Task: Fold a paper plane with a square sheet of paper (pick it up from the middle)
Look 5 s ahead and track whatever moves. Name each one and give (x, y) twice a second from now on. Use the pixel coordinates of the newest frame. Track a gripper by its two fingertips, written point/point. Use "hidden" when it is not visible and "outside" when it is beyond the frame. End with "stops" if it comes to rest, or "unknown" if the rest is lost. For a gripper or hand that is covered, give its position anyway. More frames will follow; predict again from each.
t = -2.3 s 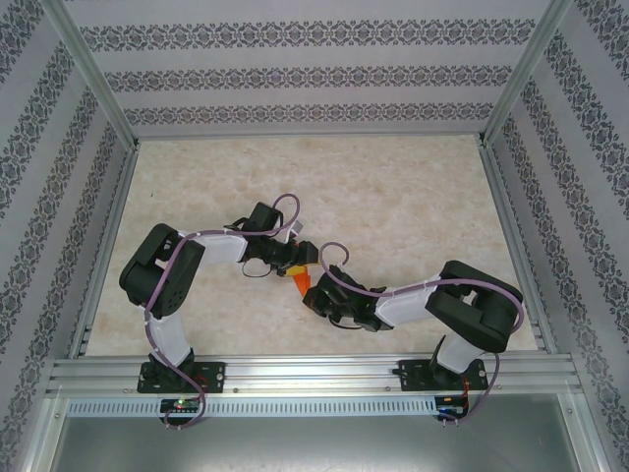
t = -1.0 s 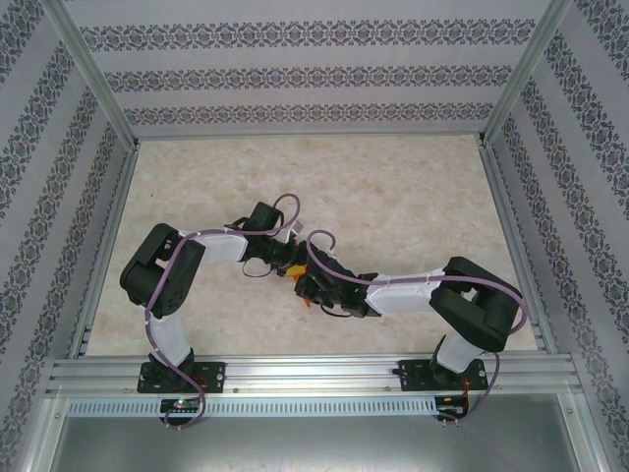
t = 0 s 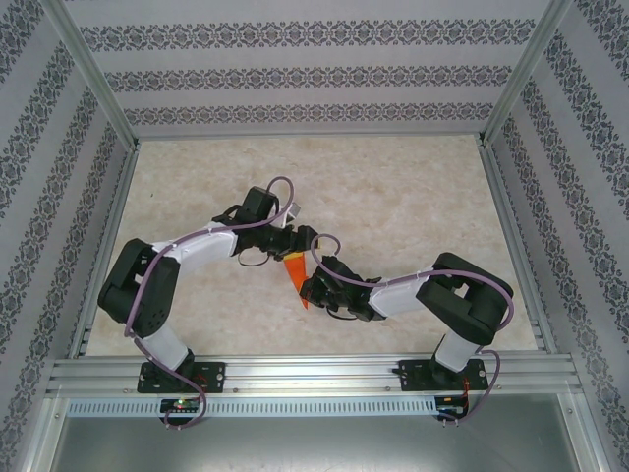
robot's left gripper: (302, 254)/(319, 247) (299, 266)/(308, 262) (293, 270)/(299, 268) (293, 268)/(297, 266) (290, 261)/(295, 259) (284, 254)/(288, 252) (277, 241)/(282, 239) (275, 226)/(280, 223) (298, 266)/(304, 264) stops

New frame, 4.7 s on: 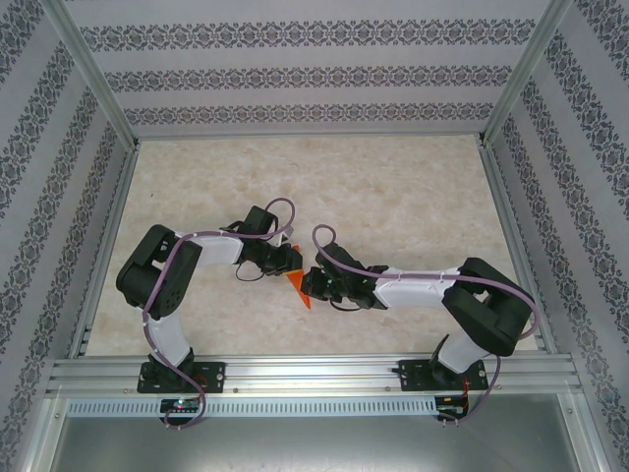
robot's left gripper: (297, 270)/(302, 268) (297, 270)/(302, 268) (298, 270)/(303, 268) (298, 270)/(303, 268) (298, 270)/(303, 268) (298, 270)/(303, 268) (298, 270)/(304, 267) (291, 241)/(299, 238) (291, 260)/(297, 258) (288, 261)/(294, 258) (280, 252)/(287, 249)
robot's right gripper: (302, 288)/(303, 288) (299, 293)/(299, 293) (305, 300)/(306, 300) (309, 303)/(310, 304) (301, 302)/(302, 302) (306, 304)/(308, 305) (298, 292)/(300, 293) stops

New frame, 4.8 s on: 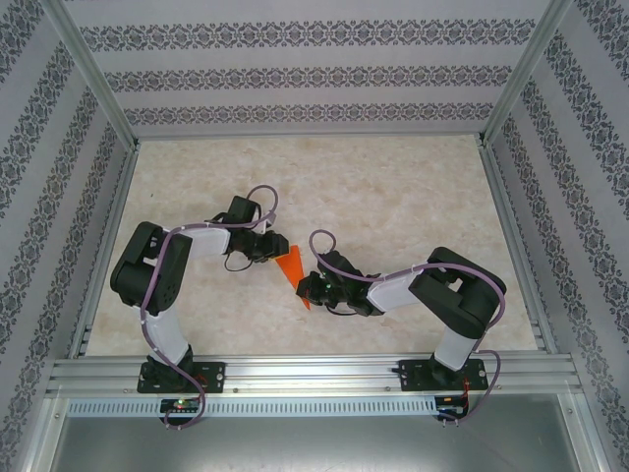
orange folded paper: (291, 269) (290, 269) (288, 269) (291, 271) (292, 277) (291, 278) (291, 280) (290, 282) stops
robot's left gripper: (282, 255)/(289, 252) (275, 246)/(281, 242) (269, 228)/(278, 224) (267, 248)/(278, 242) (266, 261)/(279, 256) (263, 274)/(283, 266) (267, 272)/(293, 267) (268, 277)/(283, 275) (264, 284)/(265, 284) stops
robot's right gripper: (298, 294)/(298, 294) (297, 294)/(297, 294) (295, 294)/(295, 294) (297, 294)/(297, 294) (296, 302)/(296, 302) (292, 300)/(298, 302) (326, 287)/(337, 291) (322, 288)/(335, 292) (292, 290)/(305, 292) (282, 294)/(295, 294) (284, 297)/(293, 295)

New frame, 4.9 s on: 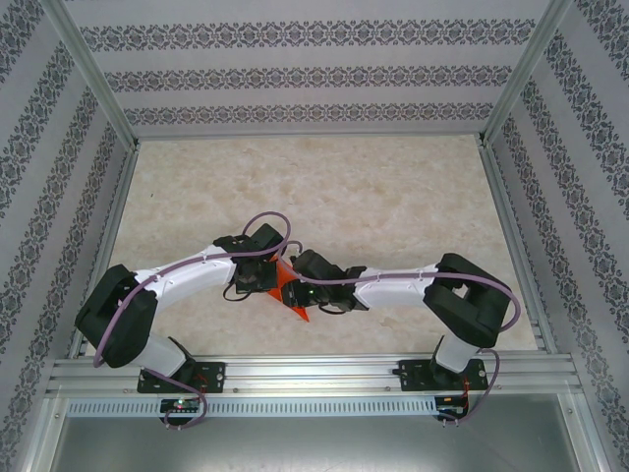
orange folded paper: (287, 286) (288, 283) (294, 277) (316, 263) stops
robot's left gripper: (263, 286)/(264, 286) (262, 287)/(264, 287) (262, 283)/(268, 282) (250, 277)/(258, 275) (245, 279)/(254, 277) (245, 280)/(254, 278) (243, 277)/(253, 275) (226, 268)/(245, 264) (183, 253)/(221, 243) (162, 242)/(200, 230) (162, 234)/(199, 223)
robot's right gripper: (284, 297)/(294, 295) (286, 297)/(293, 295) (297, 286)/(297, 286) (314, 267)/(317, 267) (315, 272)/(321, 271) (310, 271)/(320, 271) (308, 265)/(325, 264) (347, 230)/(376, 233) (434, 232)/(472, 245) (425, 222)/(460, 228) (419, 211)/(453, 215)

